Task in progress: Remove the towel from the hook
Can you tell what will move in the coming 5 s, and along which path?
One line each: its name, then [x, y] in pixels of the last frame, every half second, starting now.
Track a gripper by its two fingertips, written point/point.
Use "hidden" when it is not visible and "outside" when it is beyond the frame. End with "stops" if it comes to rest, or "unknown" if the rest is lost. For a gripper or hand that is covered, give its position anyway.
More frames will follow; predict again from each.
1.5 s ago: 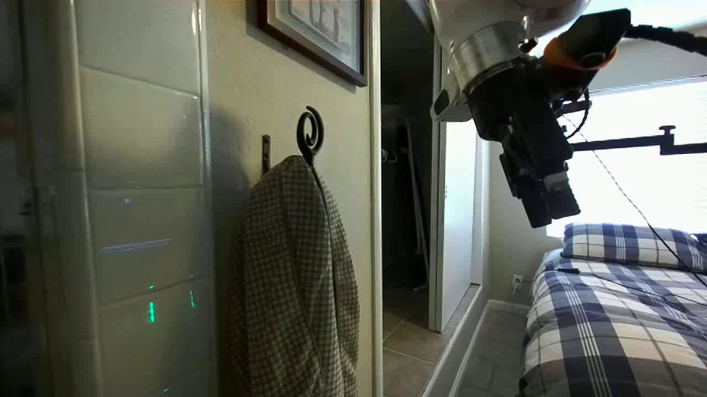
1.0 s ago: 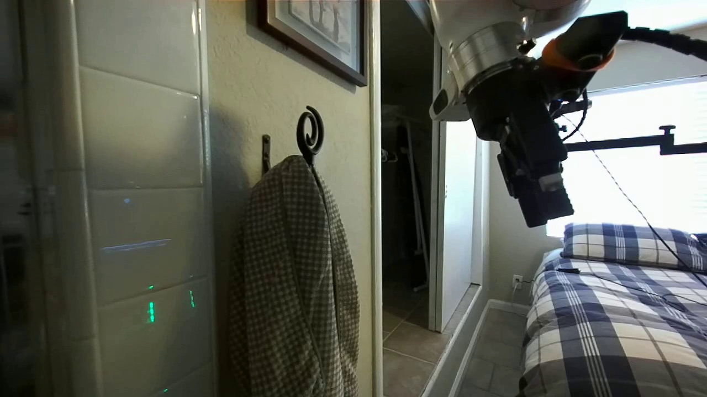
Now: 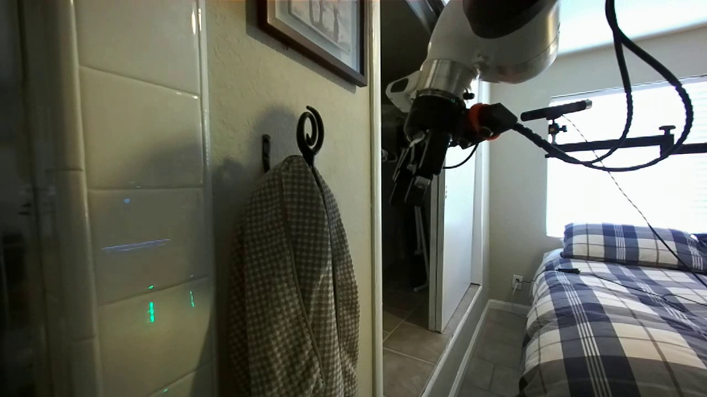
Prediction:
checkered towel: [296, 289] [296, 289] [296, 289] [296, 289] [296, 289] [294, 290] [290, 287] [290, 273] [293, 253] [290, 226] [288, 212]
gripper: [396, 206]/[412, 204] [353, 186]/[373, 185] [322, 178]/[346, 183] [315, 189]/[341, 201] [311, 192]/[333, 207] [304, 201]/[309, 209] [301, 204]/[302, 206] [299, 164]/[300, 165] [289, 115]/[288, 115] [290, 75]/[289, 75] [288, 54]/[287, 52]

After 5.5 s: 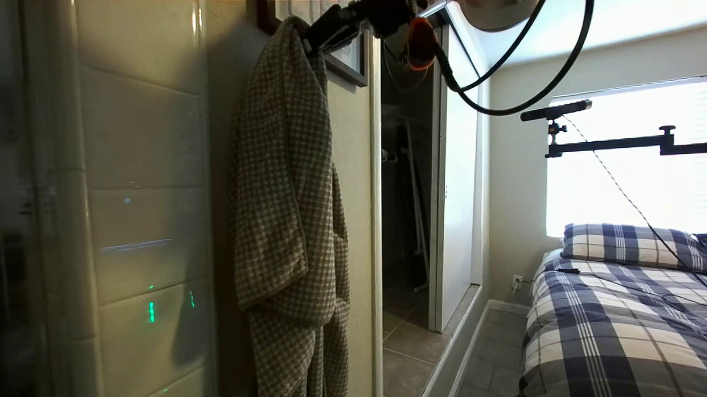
checkered towel: [289, 213] [301, 224] [353, 207] [380, 232] [407, 256] [429, 266] [426, 282] [404, 294] [437, 342] [501, 378] [460, 387]
gripper: [292, 58]/[291, 57] [299, 79]/[298, 78] [388, 23]/[389, 20] [465, 52]/[468, 48] [480, 153]/[482, 150] [533, 194]/[537, 191] [528, 257]/[531, 255] [522, 303]/[524, 303] [527, 344]/[527, 346] [507, 362]/[507, 364] outside

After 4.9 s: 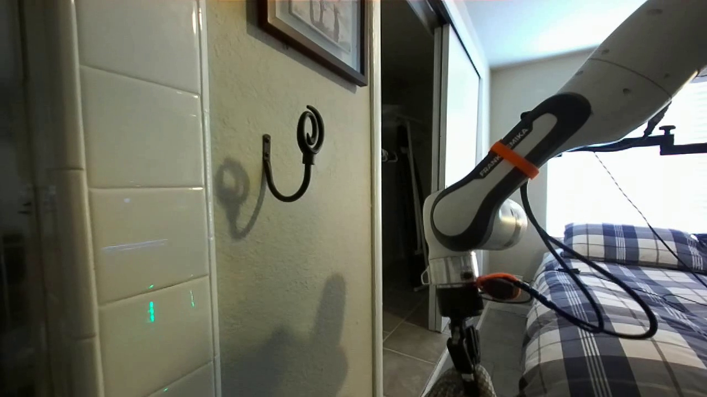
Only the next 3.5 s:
gripper: [475, 392]/[474, 394] outside outside outside outside [408, 353]/[393, 374] [411, 285]/[408, 303] [435, 235]/[438, 245]

